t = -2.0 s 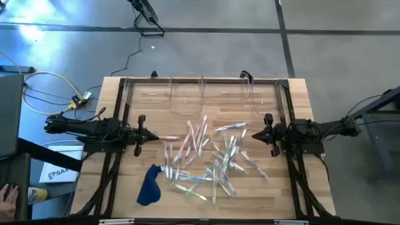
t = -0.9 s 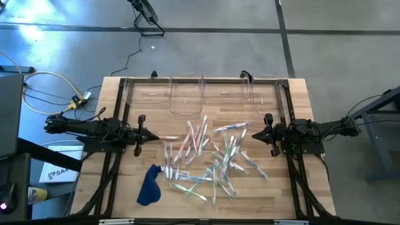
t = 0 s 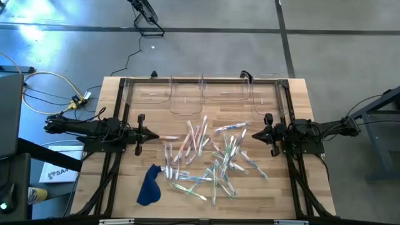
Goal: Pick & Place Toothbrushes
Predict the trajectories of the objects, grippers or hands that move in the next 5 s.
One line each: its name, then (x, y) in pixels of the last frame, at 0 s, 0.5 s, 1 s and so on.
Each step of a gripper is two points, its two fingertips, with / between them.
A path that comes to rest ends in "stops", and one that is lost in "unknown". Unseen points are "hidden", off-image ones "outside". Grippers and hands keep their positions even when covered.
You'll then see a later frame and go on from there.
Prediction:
robot's left gripper: (160, 139)/(160, 139) (159, 138)/(159, 138) (160, 137)/(160, 137) (160, 128)/(160, 128) (160, 127)/(160, 127) (159, 124)/(159, 124) stops
robot's right gripper: (252, 136)/(252, 136) (253, 134)/(253, 134) (253, 134)/(253, 134) (255, 132)/(254, 132) (256, 128)/(256, 128) (253, 128)/(253, 128) (254, 143)/(254, 143) (258, 157)/(258, 157) (258, 166)/(259, 166) (257, 168)/(261, 165) (254, 167)/(257, 162)

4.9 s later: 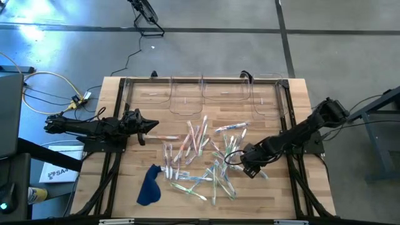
blue wrapped toothbrush: (254, 165) (255, 164) (255, 164) (255, 161) (253, 156) (249, 146) (237, 137) (224, 128) (216, 120) (214, 116) (214, 114)
robot's left gripper: (159, 124)/(159, 124) (159, 124)/(159, 124) (159, 124)/(159, 124) (159, 124)/(159, 124) (159, 124)/(159, 124) (159, 123)/(159, 123) (156, 118)/(156, 118) (163, 117)/(163, 117) (171, 112)/(171, 112) (188, 106)/(188, 106) (201, 100)/(201, 106)
robot's right gripper: (254, 168)/(257, 164) (255, 168)/(258, 164) (256, 166)/(257, 165) (256, 163)/(256, 163) (260, 161)/(260, 161) (257, 155)/(257, 155) (238, 142)/(238, 141) (224, 134)/(224, 134) (217, 126)/(217, 126) (216, 120)/(216, 120) (215, 118)/(215, 118)

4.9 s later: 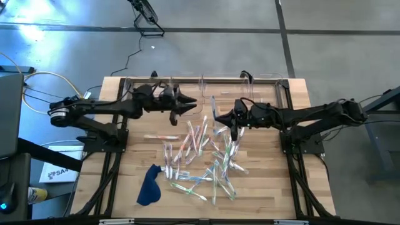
blue wrapped toothbrush: (214, 114) (214, 112) (214, 111) (214, 111) (214, 111) (214, 112) (215, 113) (214, 111) (201, 102) (174, 88) (151, 86)
robot's left gripper: (198, 101)/(198, 105) (211, 100)/(210, 105) (212, 102)/(212, 108) (215, 104)/(215, 110) (217, 105)/(216, 110) (216, 106)/(216, 107) (216, 107)/(216, 108) (216, 106)/(216, 107) (209, 98)/(209, 98) (174, 82)/(174, 82) (155, 82)/(155, 82)
robot's right gripper: (216, 119)/(216, 119) (216, 116)/(216, 116) (216, 115)/(216, 115) (216, 115)/(216, 115) (216, 115)/(216, 115) (216, 116)/(216, 115) (215, 119)/(216, 116) (217, 124)/(219, 118) (236, 122)/(237, 118) (238, 125)/(238, 125) (233, 129)/(233, 129)

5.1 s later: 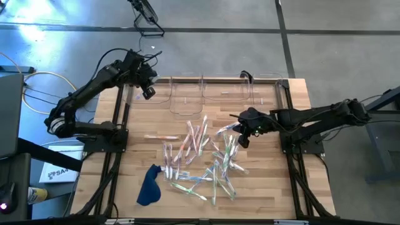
blue wrapped toothbrush: (148, 87) (149, 90) (152, 92) (155, 96) (154, 96) (154, 96) (154, 96) hidden (154, 96) stops
robot's left gripper: (152, 83)/(153, 83) (156, 84)/(156, 84) (158, 89)/(158, 90) (158, 88)/(160, 92) (159, 79)/(161, 84) (176, 71)/(177, 77) (181, 85)/(182, 91) (181, 94)/(181, 101) (183, 105)/(183, 113) (184, 115)/(183, 123) (181, 117)/(181, 125)

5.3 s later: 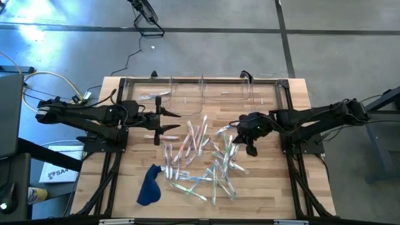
purple wrapped toothbrush: (229, 161) (229, 161) (229, 161) (229, 161) (229, 161) (229, 161) (228, 162) (227, 162) (227, 160) (228, 145) (243, 112)
robot's right gripper: (233, 143)/(233, 143) (232, 147)/(232, 147) (235, 153)/(233, 148) (234, 155)/(232, 150) (234, 157)/(232, 152) (232, 158)/(230, 153) (231, 158)/(229, 153) (231, 157)/(230, 153) (233, 154)/(232, 153) (232, 142)/(232, 142) (241, 110)/(242, 110)

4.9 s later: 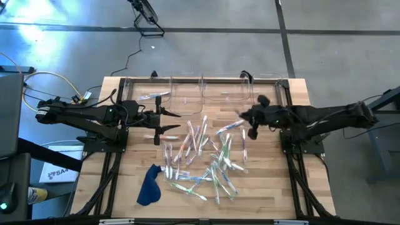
purple wrapped toothbrush: (243, 117) (248, 90) (259, 79) (261, 86) (259, 94) (259, 96) (258, 98) stops
robot's right gripper: (240, 114)/(240, 113) (252, 90)/(253, 90) (259, 94)/(260, 94) (264, 97)/(264, 96) (263, 101)/(264, 101) (263, 102)/(264, 102) (263, 102)/(264, 102) (261, 102)/(266, 100) (264, 99)/(264, 98) (254, 105)/(254, 105) (250, 116)/(250, 116)

